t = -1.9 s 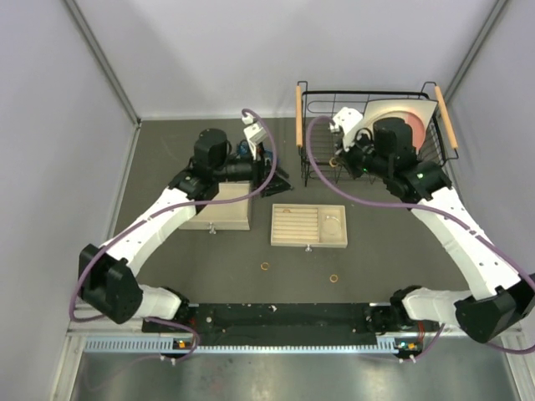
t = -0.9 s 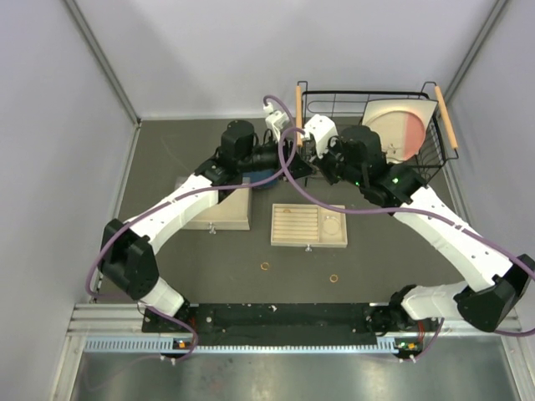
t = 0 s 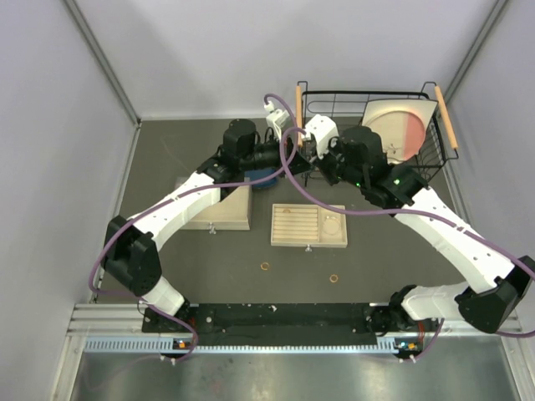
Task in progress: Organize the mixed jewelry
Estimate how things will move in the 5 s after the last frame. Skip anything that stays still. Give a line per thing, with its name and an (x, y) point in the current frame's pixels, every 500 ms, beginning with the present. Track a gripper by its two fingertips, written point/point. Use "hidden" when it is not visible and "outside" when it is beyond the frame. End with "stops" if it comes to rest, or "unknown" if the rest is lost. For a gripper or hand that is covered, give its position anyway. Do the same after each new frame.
gold ring: (313, 160) (309, 170) (307, 182) (305, 183) (304, 184) (307, 182) (305, 199) hidden hidden hidden hidden
robot's left gripper: (315, 167)/(315, 167) (308, 171)/(308, 171) (305, 183)/(305, 183) (305, 184)/(305, 184) (305, 186)/(305, 186) (289, 168)/(291, 179) (222, 147)/(231, 155) (211, 150)/(219, 157) (212, 154)/(219, 161) stops
robot's right gripper: (317, 162)/(317, 162) (320, 164)/(328, 155) (310, 186)/(316, 174) (305, 187)/(308, 181) (306, 185)/(307, 184) (310, 180)/(310, 180) (308, 199)/(308, 198) (304, 207)/(304, 206) (304, 205)/(304, 204) (306, 209)/(306, 209) (305, 211)/(306, 211)

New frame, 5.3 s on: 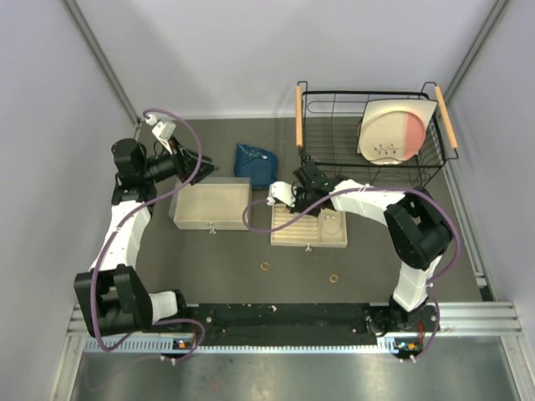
gold ring: (334, 278) (334, 278) (334, 278) (334, 278) (334, 278) (334, 278) (334, 278) (334, 275) hidden (278, 174) hidden
robot's left gripper: (211, 159)/(218, 165) (211, 159)/(217, 166) (210, 159)/(218, 165) (220, 162)/(230, 168) (221, 164)/(231, 170) (222, 165)/(231, 170) (222, 165)/(231, 171) (222, 167)/(231, 173) (226, 171)/(234, 176) (263, 179)/(268, 184) (279, 171)/(284, 176)
robot's right gripper: (305, 210)/(305, 210) (305, 212)/(306, 208) (314, 214)/(316, 208) (337, 271)/(338, 264) (335, 275)/(336, 268) (333, 275)/(333, 270) (333, 275)/(333, 270) (333, 270)/(333, 270) (321, 241)/(321, 241) (296, 178)/(296, 178) (294, 171)/(294, 171)

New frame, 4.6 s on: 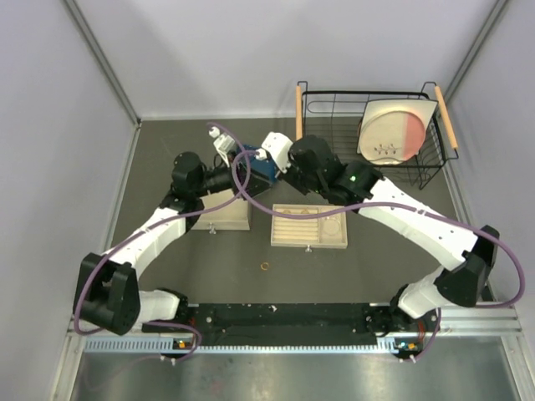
gold ring: (278, 174) hidden hidden hidden hidden (288, 171) (290, 173) (290, 173) (290, 175) (291, 176) hidden
robot's left gripper: (269, 178)/(274, 184) (279, 172)/(285, 176) (286, 174)/(290, 176) (290, 173)/(291, 173) (292, 173)/(292, 173) (290, 173)/(290, 173) (290, 175)/(290, 175) (290, 176)/(290, 176) (292, 178)/(292, 178) (292, 180)/(292, 180) (250, 157)/(255, 166)
robot's right gripper: (294, 173)/(294, 173) (294, 170)/(294, 170) (293, 168)/(293, 168) (293, 168)/(293, 167) (293, 167)/(293, 167) (294, 167)/(301, 160) (304, 165)/(311, 157) (292, 176)/(297, 169) (292, 176)/(294, 173) (292, 175)/(292, 175) (301, 172)/(301, 172)

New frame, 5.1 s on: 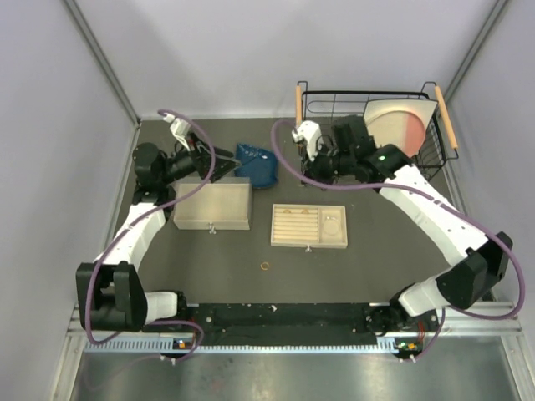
robot's left gripper: (233, 154)/(240, 162) (203, 154)/(212, 157) (200, 155)/(208, 158) (200, 157)/(208, 159) (200, 159)/(208, 161) (201, 162)/(209, 164) (202, 166)/(209, 168) (202, 168)/(210, 170) stops
robot's right gripper: (301, 181)/(301, 181) (289, 214)/(289, 214) (285, 216)/(285, 216) (285, 218)/(285, 218) (286, 219)/(286, 218) (286, 219)/(286, 219) (289, 218)/(291, 210) (272, 251)/(272, 245) (262, 263)/(262, 260) (261, 268)/(261, 265) (262, 270)/(263, 268)

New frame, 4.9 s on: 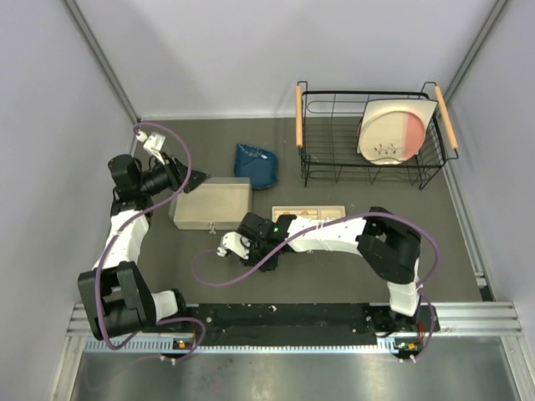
gold ring: hidden hidden hidden (262, 263) hidden hidden hidden hidden (237, 174) hidden hidden
robot's left gripper: (202, 171)/(210, 174) (201, 171)/(209, 174) (203, 174)/(210, 177) (205, 177)/(212, 182) (204, 175)/(211, 179) (204, 177)/(211, 180) (203, 177)/(210, 180) (199, 174)/(208, 176) (223, 172)/(231, 174) (248, 167)/(255, 170) (255, 164)/(258, 166)
robot's right gripper: (262, 270)/(262, 268) (259, 269)/(259, 269) (261, 265)/(261, 265) (256, 256)/(256, 253) (262, 258)/(260, 252) (262, 262)/(259, 256) (260, 260)/(260, 260) (257, 241)/(257, 241) (257, 161)/(257, 161) (262, 159)/(262, 159) (263, 160)/(263, 160)

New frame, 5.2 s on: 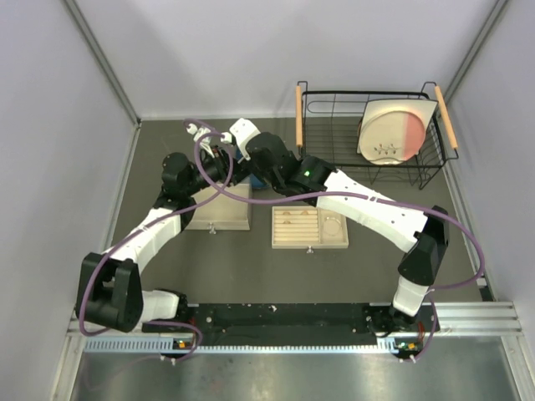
gold ring: hidden hidden (260, 168) (262, 173) (262, 174) (263, 175) (264, 176) (266, 176) (271, 176) hidden hidden
robot's left gripper: (256, 165)/(258, 166) (261, 166)/(261, 166) (260, 167)/(260, 167) (263, 173)/(263, 173) (264, 174)/(264, 174) (264, 175)/(264, 175) (265, 177)/(265, 177) (266, 178)/(266, 178) (239, 157)/(243, 165) (204, 147)/(209, 150) (202, 148)/(207, 150)
robot's right gripper: (262, 161)/(262, 161) (263, 162)/(263, 162) (268, 161)/(279, 150) (269, 173)/(275, 163) (264, 181)/(268, 172) (265, 179)/(269, 171) (266, 177)/(269, 171) (267, 176)/(267, 176) (278, 177)/(278, 177) (289, 224)/(289, 223) (286, 221)/(286, 221)

